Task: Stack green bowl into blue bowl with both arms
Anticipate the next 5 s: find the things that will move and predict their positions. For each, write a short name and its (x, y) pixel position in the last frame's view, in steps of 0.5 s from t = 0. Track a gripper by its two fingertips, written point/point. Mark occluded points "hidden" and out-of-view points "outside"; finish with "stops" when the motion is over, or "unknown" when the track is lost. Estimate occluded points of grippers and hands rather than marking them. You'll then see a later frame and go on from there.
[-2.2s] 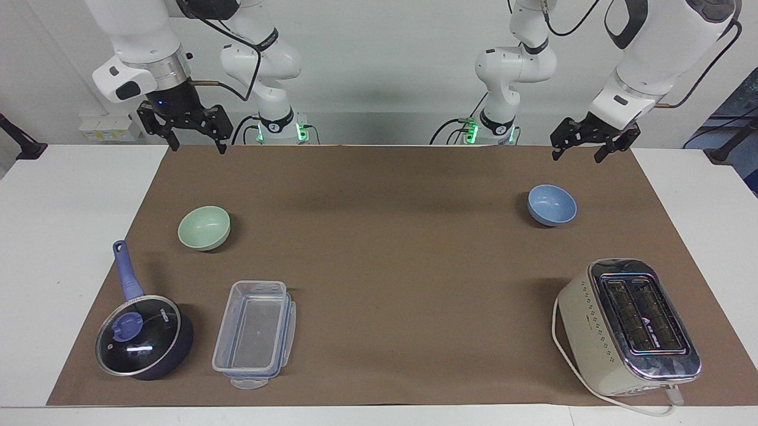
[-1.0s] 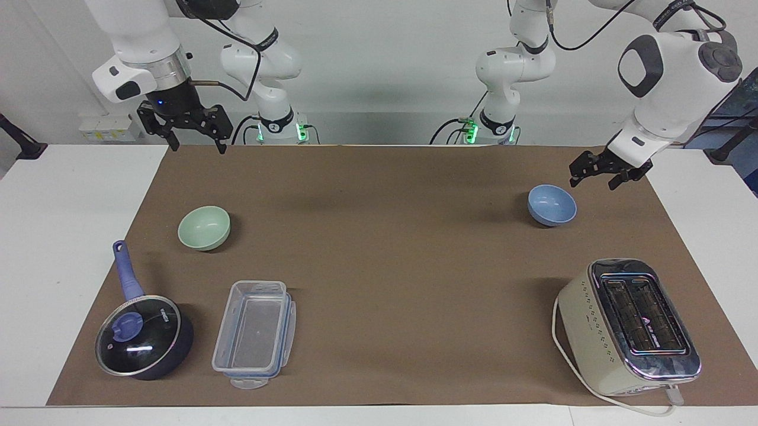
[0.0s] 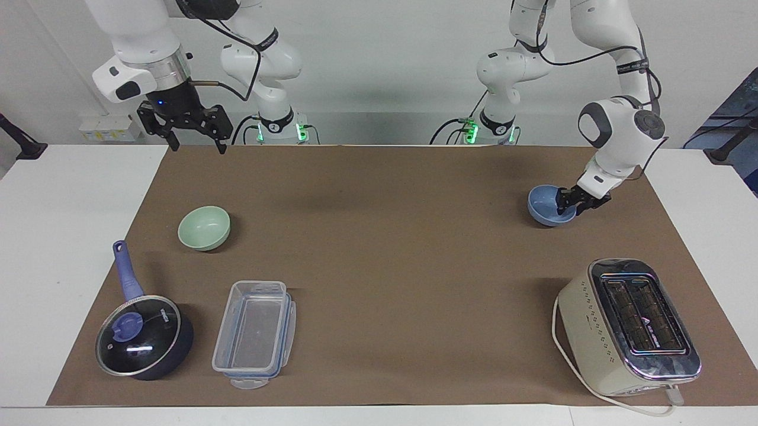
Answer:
blue bowl: (552, 206) (551, 204) (537, 203) (474, 197) (419, 193) (386, 193) stops
robot's left gripper: (559, 212)/(578, 213) (569, 209)/(571, 209) (562, 204)/(563, 203) (497, 199)/(498, 199) (435, 201)/(437, 201) (403, 197)/(406, 198) (426, 212)/(454, 213) (498, 217)/(532, 220) (560, 191)/(596, 194) (571, 170)/(609, 171) (570, 171)/(608, 170)
robot's right gripper: (178, 148)/(222, 151) (178, 148)/(222, 151) (178, 148)/(222, 151) (177, 145)/(220, 149) (172, 147)/(215, 151) (169, 159)/(212, 162) (140, 186)/(181, 188) (155, 217)/(191, 218) (168, 228)/(200, 230) (168, 230)/(199, 230) (178, 230)/(192, 229)

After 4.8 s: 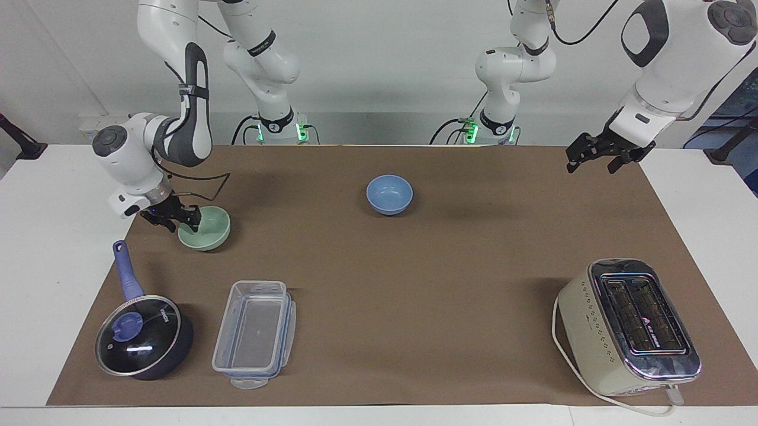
green bowl: (204, 228) (211, 224) (233, 199) (290, 184) (365, 177) (381, 183) (389, 188) stops
robot's right gripper: (174, 230)/(197, 229) (186, 226)/(188, 226) (210, 202)/(211, 202) (266, 191)/(268, 190) (341, 184)/(342, 183) (364, 189)/(366, 189) (367, 193)/(369, 192) (369, 198)/(371, 197) (356, 191)/(376, 187) (293, 181)/(328, 179) (213, 169)/(253, 170)

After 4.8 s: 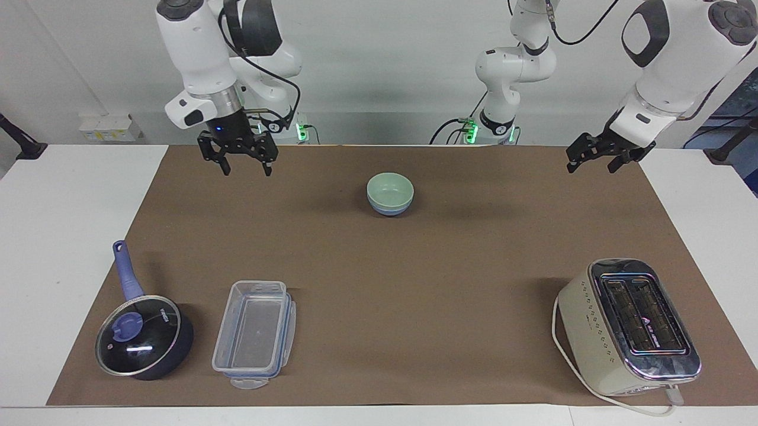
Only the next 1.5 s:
robot's right gripper: (231, 173)/(269, 174) (200, 160)/(242, 162) (191, 151)/(233, 155) (191, 154)/(234, 158)

